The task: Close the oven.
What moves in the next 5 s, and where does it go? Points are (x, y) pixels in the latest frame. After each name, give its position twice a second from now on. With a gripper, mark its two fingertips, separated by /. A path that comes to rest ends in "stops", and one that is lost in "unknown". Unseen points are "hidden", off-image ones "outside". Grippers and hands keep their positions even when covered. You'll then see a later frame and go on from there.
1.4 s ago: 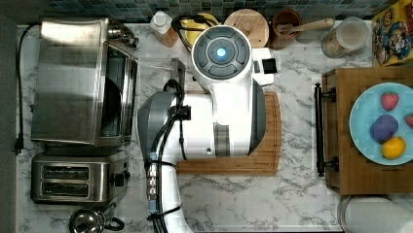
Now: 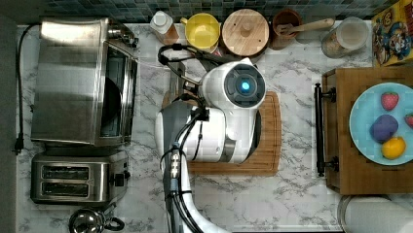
gripper: (208, 94)/(202, 92) (209, 103)/(204, 102) (211, 109)/(207, 109) (197, 119)/(193, 119) (196, 115)/(193, 114) (200, 109)/(196, 108) (191, 102)/(188, 102) (188, 103)/(184, 102) (187, 107)/(183, 106) (183, 109)/(179, 109) (177, 106)/(173, 105)

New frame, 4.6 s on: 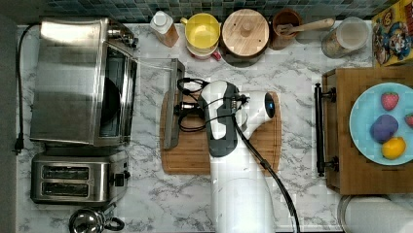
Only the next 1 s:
glass toaster oven door: (158, 103) (154, 101) (147, 99)
gripper: (183, 109)/(179, 109) (176, 104)/(171, 104) (167, 100)/(162, 100)

